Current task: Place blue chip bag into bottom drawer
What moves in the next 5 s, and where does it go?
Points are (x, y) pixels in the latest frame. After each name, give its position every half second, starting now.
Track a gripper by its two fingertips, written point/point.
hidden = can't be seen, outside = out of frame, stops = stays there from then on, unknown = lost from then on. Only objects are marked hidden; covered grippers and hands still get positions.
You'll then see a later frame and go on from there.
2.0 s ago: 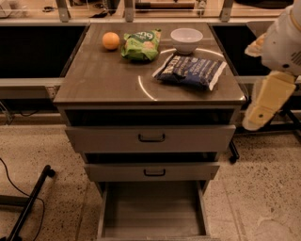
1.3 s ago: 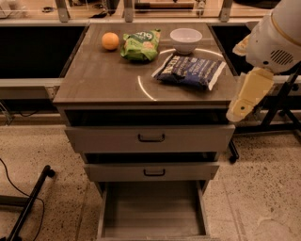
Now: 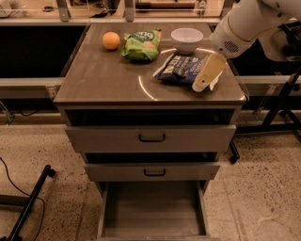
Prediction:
blue chip bag: (189, 71) (189, 71) (189, 71) (189, 71) (187, 70) (187, 67) (190, 62) (188, 68) (186, 74) (182, 104) (179, 123)
robot gripper: (197, 89)/(207, 43) (191, 90)/(200, 50) (188, 90)/(196, 54) (188, 87)/(193, 59) (190, 82)/(194, 66) (194, 76)/(196, 66) (199, 68)/(203, 57) (197, 75)/(201, 63) (195, 81)/(199, 68) (192, 110)/(192, 94) (188, 129)/(188, 113)

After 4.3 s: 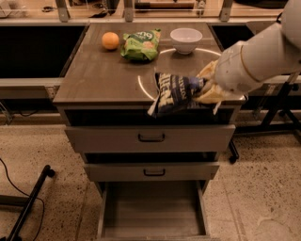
blue chip bag: (183, 93) (180, 119) (178, 132) (179, 143) (178, 159) (175, 172) (174, 178) (171, 185) (169, 192) (165, 198) (163, 203)
robot gripper: (194, 100)/(195, 84) (189, 124)/(189, 109) (186, 137)/(186, 121) (189, 150)/(189, 135) (188, 166)/(189, 150) (185, 178)/(186, 163) (183, 184)/(183, 169) (180, 191)/(180, 177) (176, 198)/(177, 185) (172, 204)/(173, 192) (169, 209)/(171, 197)

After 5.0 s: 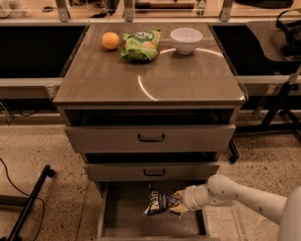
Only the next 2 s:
blue chip bag: (163, 203) (160, 207) (160, 208) (160, 211) (161, 223)
robot gripper: (169, 209)/(171, 197) (167, 213)/(169, 201) (166, 214)/(169, 202) (166, 215)/(168, 201) (165, 220)/(167, 198)

